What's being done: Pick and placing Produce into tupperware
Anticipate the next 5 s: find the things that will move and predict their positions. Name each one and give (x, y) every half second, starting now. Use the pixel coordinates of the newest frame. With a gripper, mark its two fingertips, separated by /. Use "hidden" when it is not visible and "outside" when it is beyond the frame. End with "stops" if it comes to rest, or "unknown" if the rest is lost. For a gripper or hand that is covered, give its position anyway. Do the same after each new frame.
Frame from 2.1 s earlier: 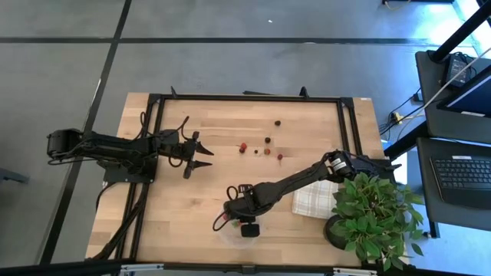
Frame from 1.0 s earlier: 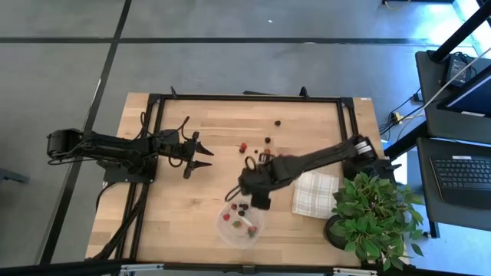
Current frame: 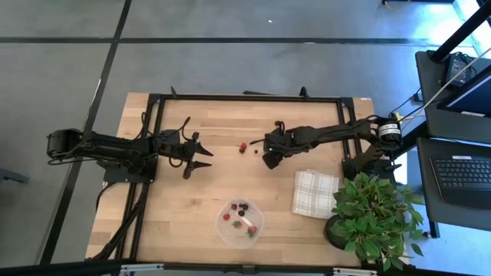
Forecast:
robot's right gripper: (275, 154)/(282, 148) (275, 156)/(282, 151) (275, 158)/(282, 153) (276, 161)/(283, 156) (278, 160)/(281, 158) (267, 162)/(270, 160) (237, 189)/(238, 185) (239, 202)/(239, 198) (243, 212)/(243, 208) (245, 218)/(245, 215) (245, 221)/(245, 218)

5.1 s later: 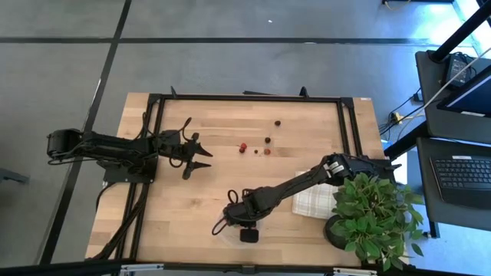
robot's right gripper: (245, 221)/(245, 218) (244, 222)/(245, 217) (244, 222)/(245, 215) (247, 195)/(248, 187) (249, 179)/(250, 172) (255, 165)/(257, 158) (267, 152)/(270, 146) (261, 152)/(268, 142) (263, 152)/(271, 142) (263, 158)/(270, 147) (264, 157)/(271, 146)

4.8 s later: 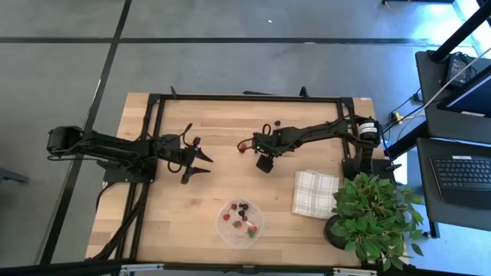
robot's right gripper: (264, 158)/(271, 147) (264, 156)/(270, 146) (265, 157)/(269, 149) (266, 155)/(269, 151) (260, 160)/(262, 156) (239, 198)/(239, 193) (240, 217)/(240, 211) (241, 218)/(241, 213) stops

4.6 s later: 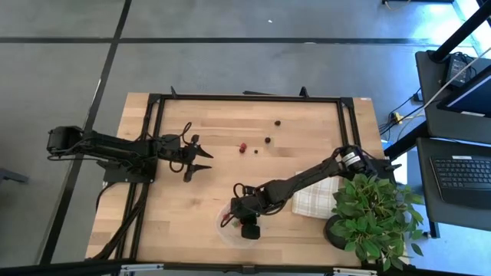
robot's right gripper: (241, 222)/(241, 215) (241, 220)/(241, 213) (243, 207)/(244, 197) (246, 196)/(247, 182) (254, 164)/(257, 152) (252, 151)/(257, 140) (255, 155)/(260, 144) (253, 153)/(259, 143) (256, 156)/(261, 146) (256, 158)/(262, 148) (258, 156)/(262, 151)

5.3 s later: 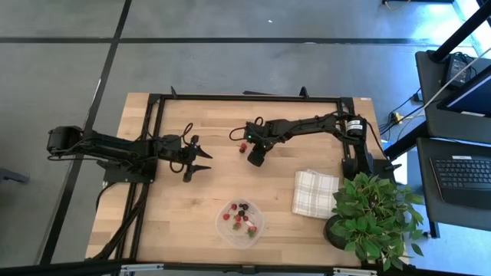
robot's right gripper: (258, 155)/(260, 152) (258, 154)/(259, 152) (248, 171)/(248, 168) (235, 209)/(235, 206) (236, 224)/(236, 221) (240, 226)/(240, 223) (239, 226)/(239, 223) (239, 228)/(239, 219) (249, 200)/(250, 190) (260, 156)/(264, 147) (260, 147)/(265, 138)

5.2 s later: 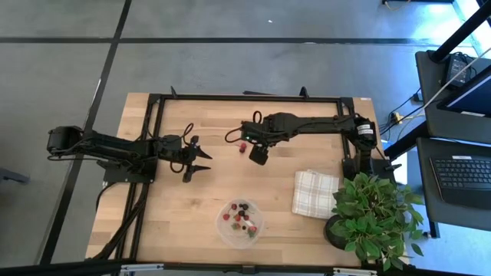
robot's right gripper: (259, 148)/(265, 136) (260, 146)/(270, 133) (270, 145)/(281, 134) (263, 142)/(275, 133) (262, 144)/(273, 135) (261, 144)/(273, 136) (261, 144)/(273, 136) (262, 144)/(272, 136) (263, 145)/(270, 140) (264, 143)/(268, 140) (263, 148)/(267, 145)

